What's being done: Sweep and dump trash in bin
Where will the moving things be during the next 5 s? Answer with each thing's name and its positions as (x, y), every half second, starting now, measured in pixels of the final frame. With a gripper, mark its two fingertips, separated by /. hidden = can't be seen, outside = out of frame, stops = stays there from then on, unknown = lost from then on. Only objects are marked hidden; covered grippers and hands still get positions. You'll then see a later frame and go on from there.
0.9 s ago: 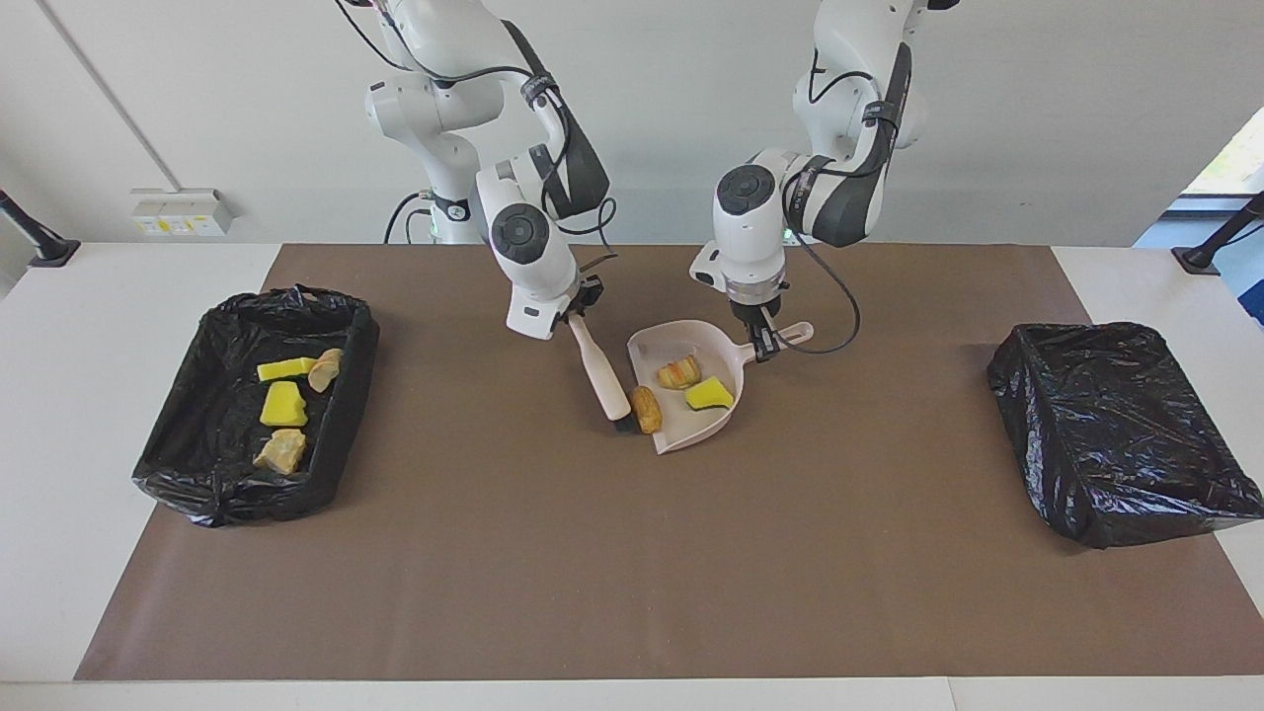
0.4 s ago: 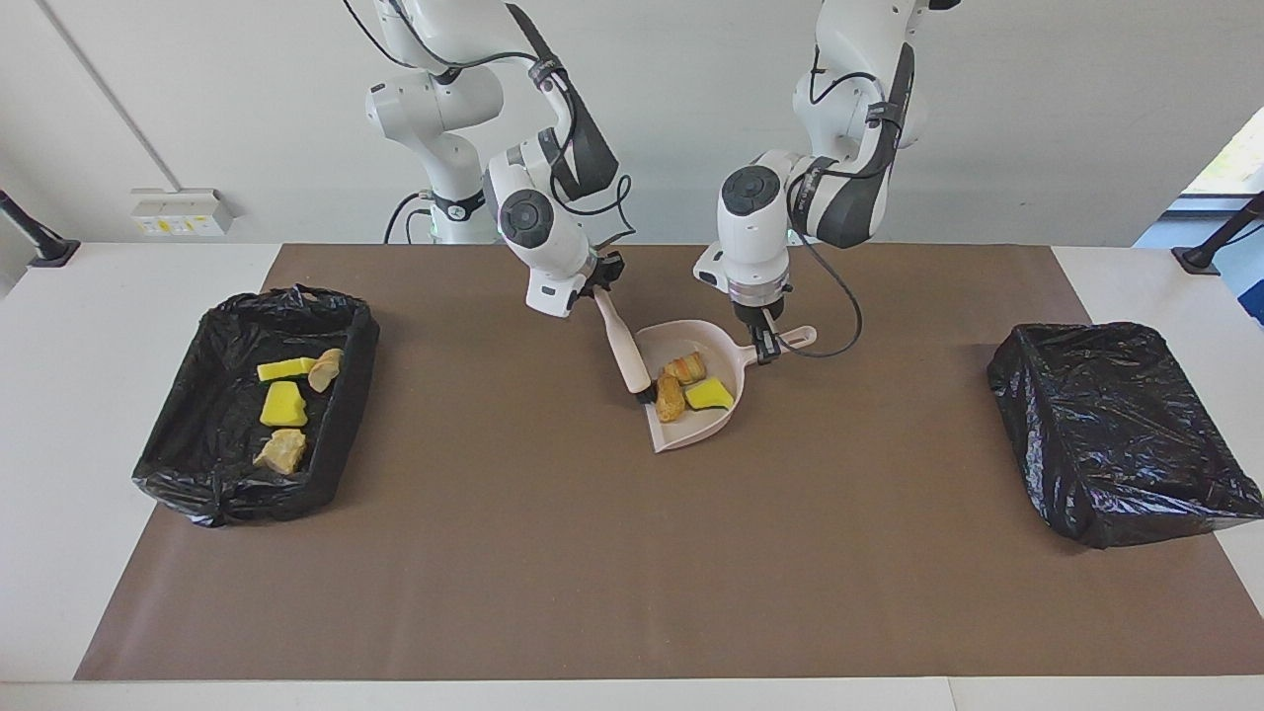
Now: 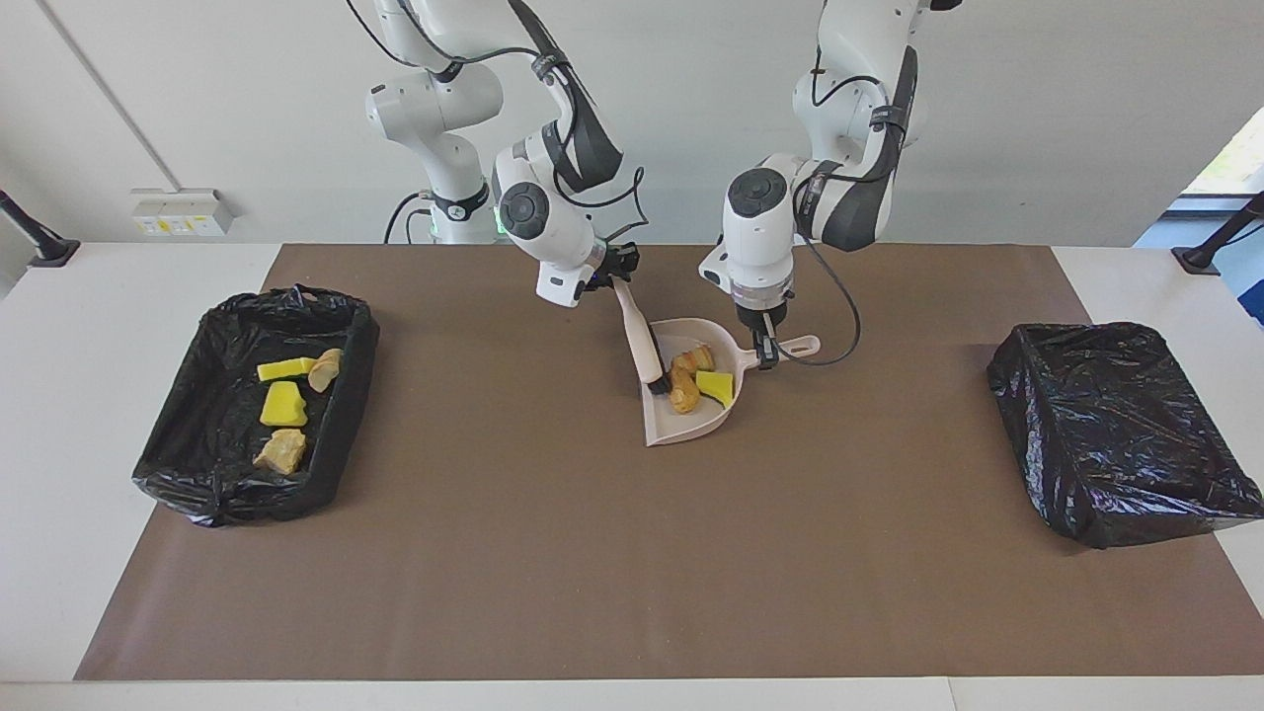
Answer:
beige hand brush: (640, 336) (642, 336) (617, 330) (623, 311) (637, 300) (649, 304) stops
pale pink dustpan: (697, 379) (705, 379) (734, 393) (837, 406) (980, 405) (1117, 397) (1176, 395) (1186, 390) (1204, 379) (1225, 362) (1224, 362)
brown oval bread roll: (683, 389) (685, 393) (714, 404) (821, 421) (972, 418) (1112, 408) (1160, 411) (1145, 413) (1109, 432) stops
small striped croissant: (693, 361) (705, 363) (734, 375) (830, 387) (966, 382) (1100, 371) (1154, 372) (1138, 373) (1117, 382) stops
yellow sponge piece: (715, 387) (725, 391) (755, 404) (863, 417) (1012, 411) (1153, 399) (1206, 401) (1187, 403) (1187, 403) (1221, 389) (1176, 410)
robot's left gripper: (761, 353)/(765, 368) (773, 364)/(775, 379) (805, 378)/(807, 393) (896, 388)/(903, 404) (1063, 370)/(1078, 386) (1215, 347)/(1235, 362) outside outside outside outside outside
robot's right gripper: (615, 285)/(626, 279) (619, 283)/(630, 277) (597, 274)/(609, 270) (606, 252)/(620, 251) (633, 240)/(647, 239) (636, 251)/(648, 250) (636, 260)/(649, 259) (638, 262)/(651, 261) (629, 268)/(661, 265) (564, 318)/(615, 318) (449, 351)/(501, 364)

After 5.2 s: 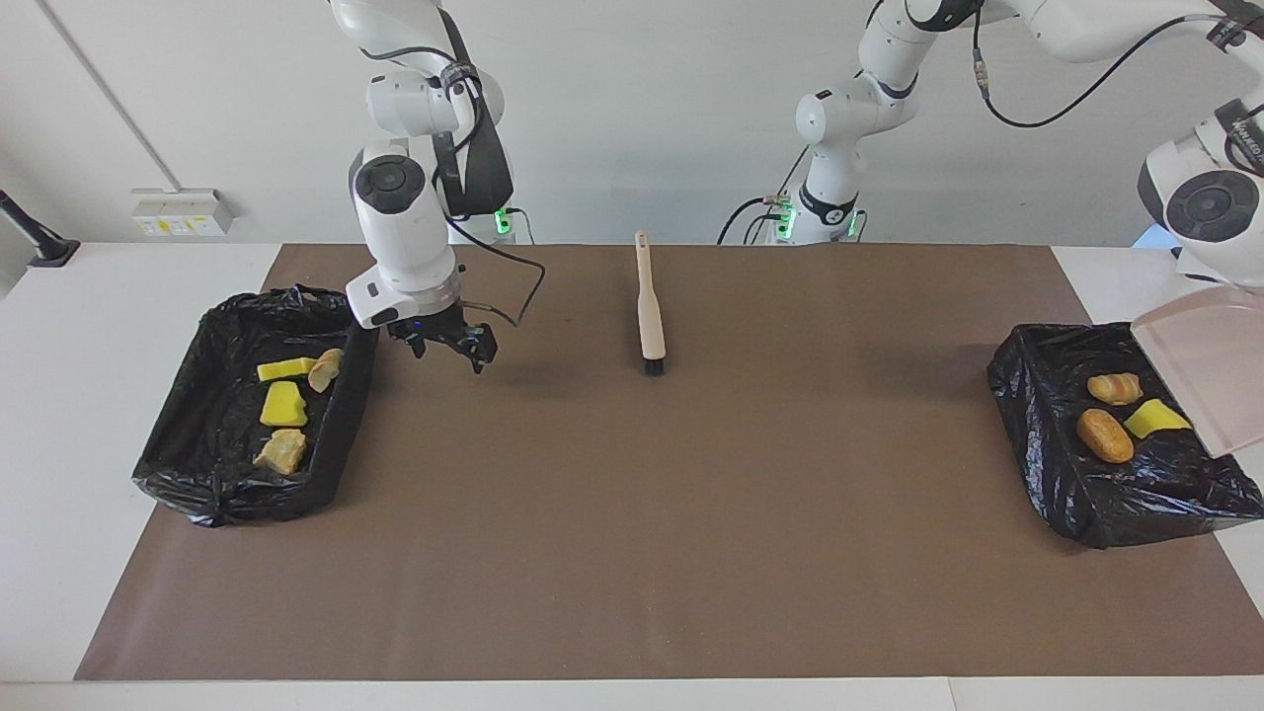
pale pink dustpan: (1223, 363) (1206, 348) (1045, 389) (879, 429) (773, 438) (701, 441) (669, 462) (652, 470) stops
yellow sponge piece: (1157, 419) (1174, 436) stops
robot's left gripper: outside outside (1143, 328)/(1159, 345) (946, 368)/(961, 383) (826, 365)/(843, 376) (722, 361)/(740, 367) (663, 394)/(682, 395) (642, 395)/(661, 396) (643, 400)/(695, 404) (766, 381)/(826, 385) (867, 327)/(931, 331)
robot's right gripper: (423, 355)/(477, 369) (379, 322)/(437, 337) (314, 267)/(378, 283) (233, 214)/(302, 228) (250, 213)/(317, 222) (250, 226)/(318, 234) stops

